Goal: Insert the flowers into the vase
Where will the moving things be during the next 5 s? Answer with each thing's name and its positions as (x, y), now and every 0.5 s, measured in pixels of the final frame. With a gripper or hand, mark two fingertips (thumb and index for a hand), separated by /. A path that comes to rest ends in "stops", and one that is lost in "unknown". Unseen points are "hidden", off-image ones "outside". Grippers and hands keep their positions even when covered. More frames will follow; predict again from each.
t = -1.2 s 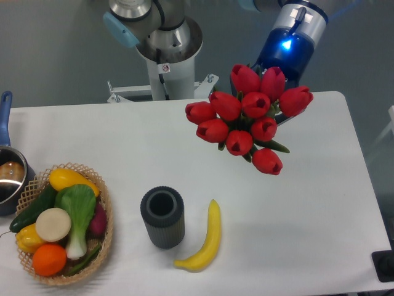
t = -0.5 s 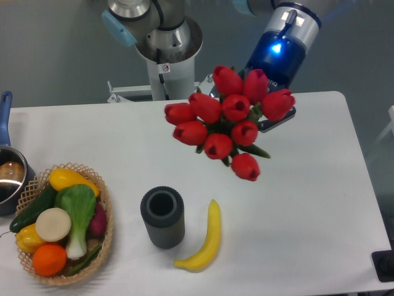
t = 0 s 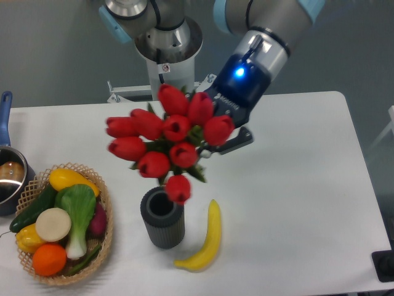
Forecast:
red tulip bouquet: (170, 144) (156, 146) (164, 149) (167, 158) (168, 164) (168, 169) (168, 176) (168, 184) (168, 191) stops
gripper: (194, 168)/(184, 161) (173, 177)/(164, 169) (168, 182)/(160, 173) (167, 189)/(159, 180) (167, 191)/(160, 182) (166, 195)/(159, 186) (165, 199)/(158, 191) (166, 204)/(159, 196) (169, 210)/(162, 201) (166, 210)/(159, 201) (167, 212)/(158, 200)

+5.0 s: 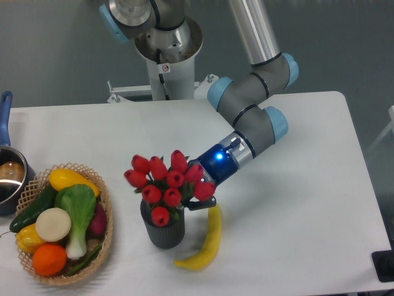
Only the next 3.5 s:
red tulip bouquet: (167, 189) (176, 178) (177, 171) (178, 186) (177, 188) (171, 187) (167, 176) (158, 163)
dark gray ribbed vase: (163, 218) (162, 218) (161, 218) (163, 217) (164, 218) (163, 218) (160, 211) (156, 203)
human hand: outside outside outside outside outside outside (142, 244)/(176, 227) (141, 224)/(178, 213)
gripper: (167, 212)/(158, 200) (175, 216)/(157, 193) (179, 217)/(157, 188) (186, 216)/(162, 187) (206, 203)/(179, 176) (318, 149)/(280, 138) (381, 58)/(341, 59) outside

